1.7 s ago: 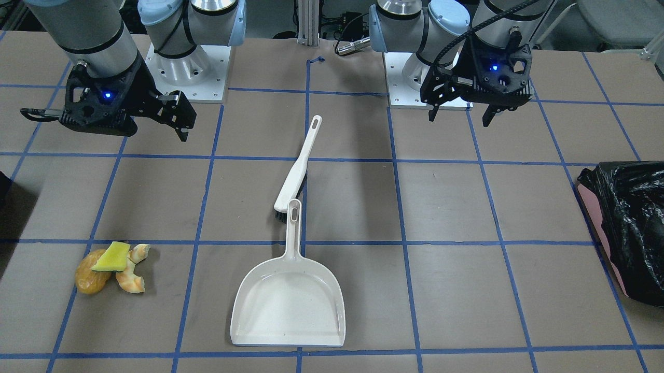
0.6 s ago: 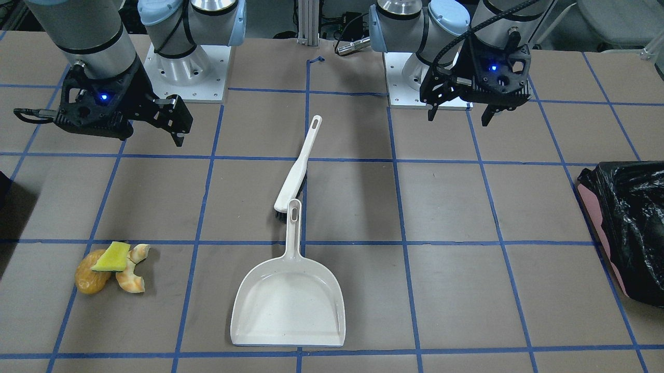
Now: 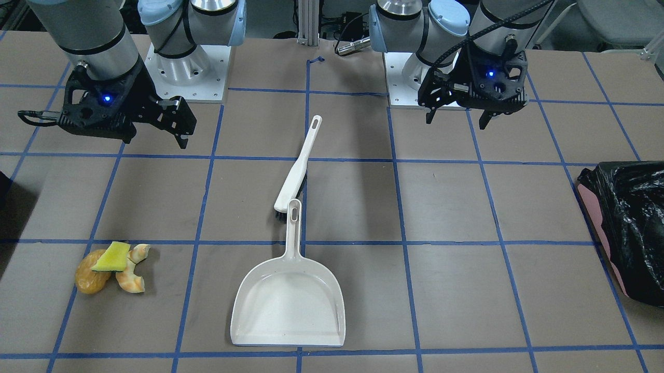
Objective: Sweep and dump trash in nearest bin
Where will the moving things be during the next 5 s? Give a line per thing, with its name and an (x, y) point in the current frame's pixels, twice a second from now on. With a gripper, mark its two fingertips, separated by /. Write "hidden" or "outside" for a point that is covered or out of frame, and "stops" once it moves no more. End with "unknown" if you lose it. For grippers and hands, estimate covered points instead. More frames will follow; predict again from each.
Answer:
robot's left gripper: (479, 126)/(430, 121) (477, 127)/(429, 122) (457, 126)/(411, 118) (421, 120)/(379, 109) (385, 127)/(348, 114) (352, 129)/(319, 115) (337, 134)/(304, 121) (332, 138)/(301, 125) (331, 141)/(301, 130) (329, 141)/(303, 131) (323, 141)/(306, 134)
robot's right gripper: (184, 146)/(133, 141) (186, 146)/(135, 141) (207, 167)/(159, 162) (236, 211)/(188, 208) (279, 247)/(233, 244) (314, 242)/(271, 240) (314, 236)/(274, 236) (315, 232)/(280, 232) (312, 231)/(279, 231) (307, 229)/(284, 229) (304, 228)/(285, 228)

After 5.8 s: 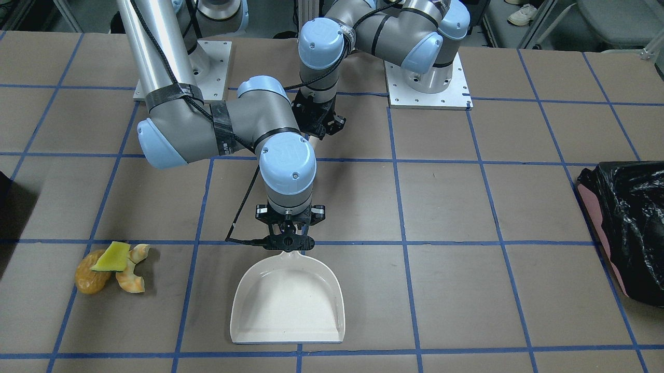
white dustpan: (288, 291) (256, 297) (223, 302) (155, 295) (98, 277) (51, 257) (11, 240) (11, 246) (16, 255) (21, 261) (28, 262)
white hand brush: hidden hidden (319, 174) (324, 191) (317, 216) (304, 241) (285, 265) (253, 270) (225, 270) (202, 269) (184, 265)
robot's left gripper: (321, 137)/(312, 134) (323, 133)/(313, 131) (330, 132)/(320, 130) (340, 147)/(329, 145) (334, 165)/(322, 164) (317, 193)/(305, 192) (297, 206)/(285, 205) (261, 214)/(249, 214) (229, 214)/(217, 214) (211, 213)/(199, 214) (191, 211)/(179, 212)
robot's right gripper: (299, 226)/(285, 226) (295, 228)/(281, 227) (246, 224)/(229, 225) (149, 213)/(130, 218) (55, 206)/(34, 215) outside outside outside outside outside outside

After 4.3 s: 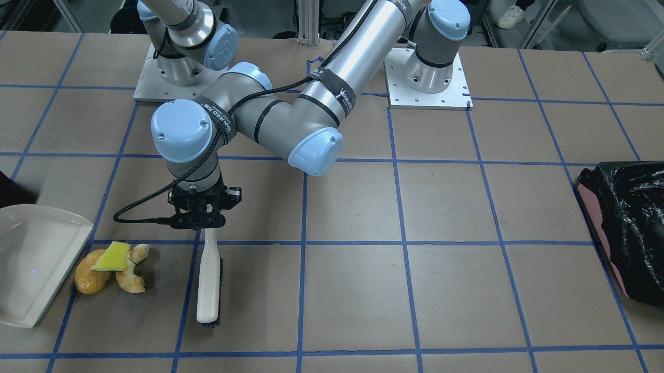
white dustpan: (19, 260) (25, 261) (30, 262) (35, 261) (41, 259) (44, 258) (46, 258) stops
white hand brush: (210, 270) (192, 267) (177, 259) (164, 248) (140, 246) (111, 240) (83, 230) (67, 212) (76, 215) (106, 238) (120, 256)
yellow-green sponge: (112, 257) (112, 257) (112, 257) (111, 258) (108, 261) (88, 259) (59, 254) (50, 252) stops
round brown bun: (93, 273) (93, 273) (93, 273) (92, 273) (86, 273) (71, 275) (52, 279) stops
pale curved croissant: (132, 269) (132, 269) (132, 269) (129, 270) (119, 272) (103, 274) (86, 273) (90, 268) stops
robot's left gripper: (218, 213)/(206, 214) (200, 214)/(188, 214) (184, 206)/(172, 207) (171, 195)/(159, 196) (148, 192)/(135, 193) (114, 191)/(101, 191) (89, 177)/(75, 176) (68, 157)/(54, 157) (72, 148)/(57, 147) (121, 176)/(107, 175) (147, 207)/(134, 206)

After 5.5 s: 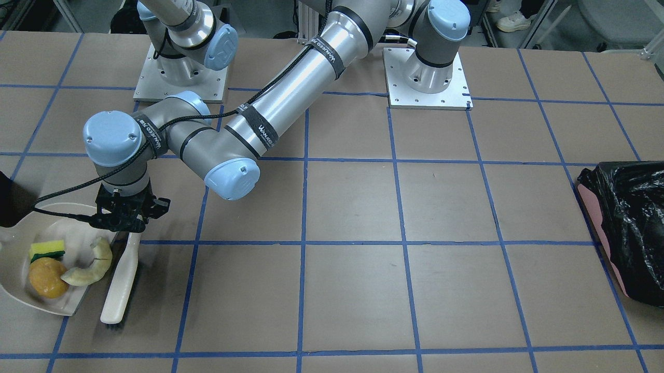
white dustpan: (50, 258) (51, 258) (51, 258) (46, 258) (36, 257) (24, 236) (11, 199) (0, 166) hidden hidden hidden
white hand brush: (123, 273) (103, 255) (83, 237) (100, 238) (155, 254) (207, 246) (259, 220) (306, 197) (308, 196) (303, 190) (303, 187)
yellow-green sponge: (47, 250) (45, 250) (43, 250) (35, 250) (23, 250) hidden hidden hidden hidden hidden hidden
round brown bun: (48, 278) (44, 279) (40, 281) (31, 282) (16, 283) hidden hidden hidden hidden hidden hidden
pale curved croissant: (90, 265) (84, 263) (79, 260) (68, 259) (53, 259) hidden hidden hidden hidden hidden hidden
robot's left gripper: (146, 221)/(134, 219) (129, 215)/(117, 213) (101, 188)/(87, 187) (93, 171)/(79, 169) (149, 188)/(135, 187) (242, 198)/(229, 198) (301, 164)/(290, 163) (316, 146)/(305, 146) (317, 148)/(307, 148) (313, 145)/(303, 144) (314, 142)/(304, 141)

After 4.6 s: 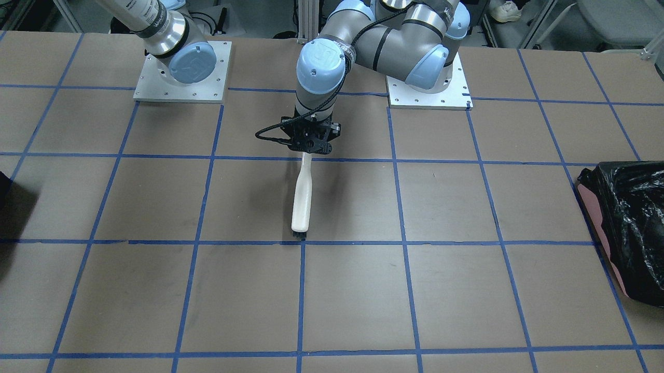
robot's left gripper: (313, 144)/(304, 143) (314, 142)/(304, 141) (315, 142)/(305, 141) (317, 143)/(305, 141) (319, 146)/(297, 143) (341, 158)/(301, 155) (391, 174)/(347, 176) (460, 177)/(411, 179) (488, 158)/(439, 160) (480, 148)/(433, 149) (467, 145)/(421, 144)
robot's right gripper: outside outside outside outside outside outside outside outside outside outside (23, 199)/(0, 210)

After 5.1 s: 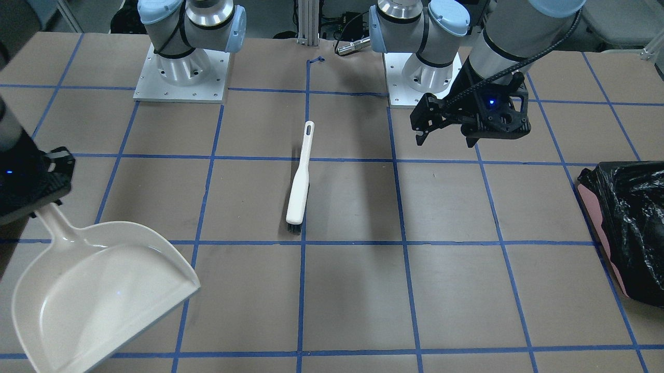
white dustpan: (95, 282) (173, 276) (251, 271) (292, 273) (297, 283) (301, 292) (303, 300) stops
robot's right gripper: (55, 203)/(33, 213) (177, 199)/(157, 205) (274, 193)/(257, 195) (305, 199)/(291, 199) (309, 213)/(295, 213) (307, 223)/(292, 223) (308, 231)/(294, 231) stops

